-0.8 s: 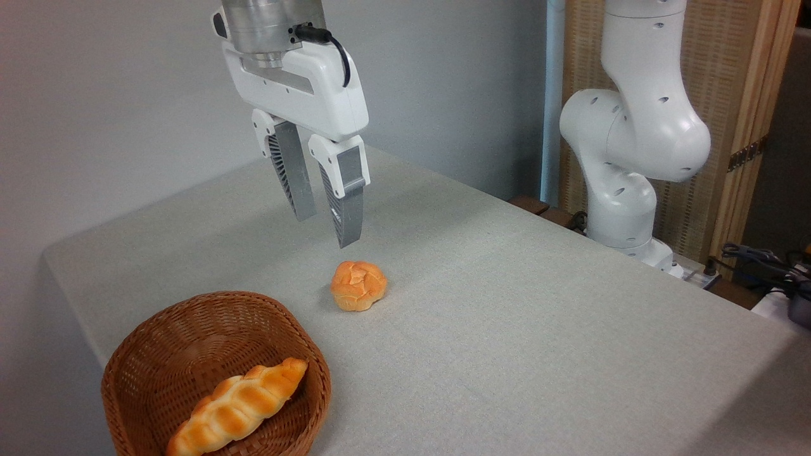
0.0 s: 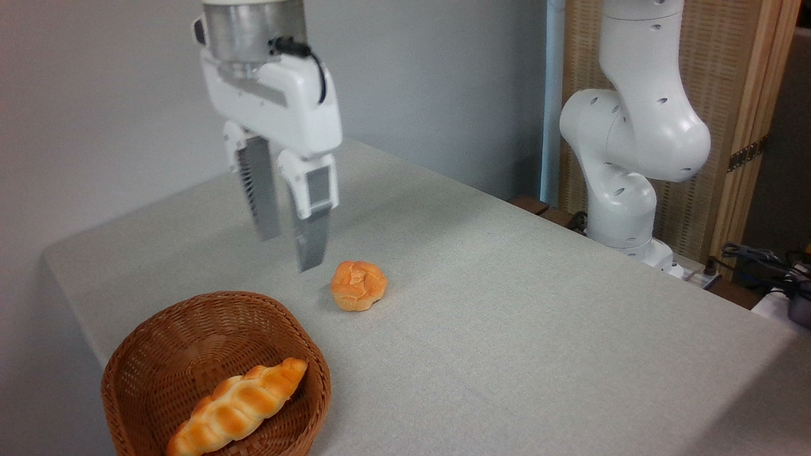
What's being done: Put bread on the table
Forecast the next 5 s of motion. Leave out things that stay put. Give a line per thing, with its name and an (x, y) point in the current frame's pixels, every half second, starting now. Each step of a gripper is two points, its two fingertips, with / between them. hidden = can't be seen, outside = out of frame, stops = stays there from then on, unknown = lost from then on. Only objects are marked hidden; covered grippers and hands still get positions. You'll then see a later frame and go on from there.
long ridged golden bread: (236, 407) (233, 406) (231, 406) (228, 405) (229, 407) (230, 409) (226, 406) (221, 372) (297, 310) (378, 282) (406, 293)
white gripper with grey fingers: (269, 238)/(310, 269) (257, 292)/(293, 321) (245, 345)/(276, 374) (233, 399)/(258, 427) (235, 403)/(254, 423) (236, 405)/(250, 418) (228, 398)/(241, 410) (222, 359)/(236, 371) (295, 296)/(310, 307) (375, 271)/(388, 280) (389, 272)/(406, 285)

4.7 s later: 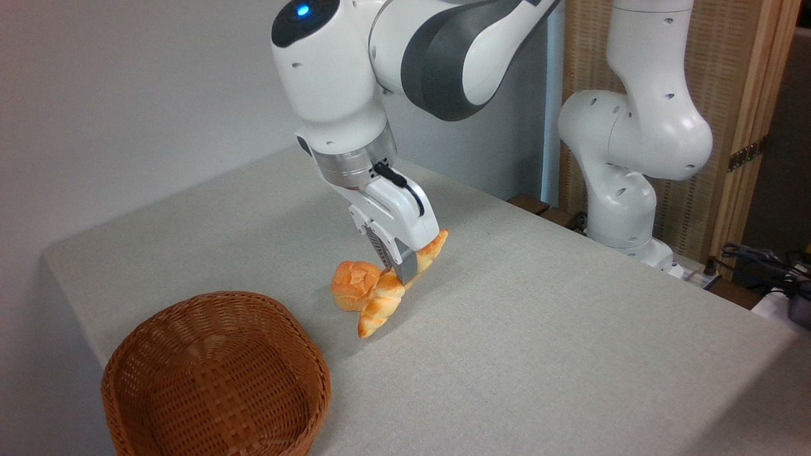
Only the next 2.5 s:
long ridged golden bread: (399, 282) (410, 301) (421, 319) (432, 337) stops
white gripper with grey fingers: (395, 272)/(408, 281) (385, 271)/(405, 288) (374, 270)/(401, 294) (364, 269)/(398, 300) (319, 220)/(369, 250) (306, 218)/(358, 245)

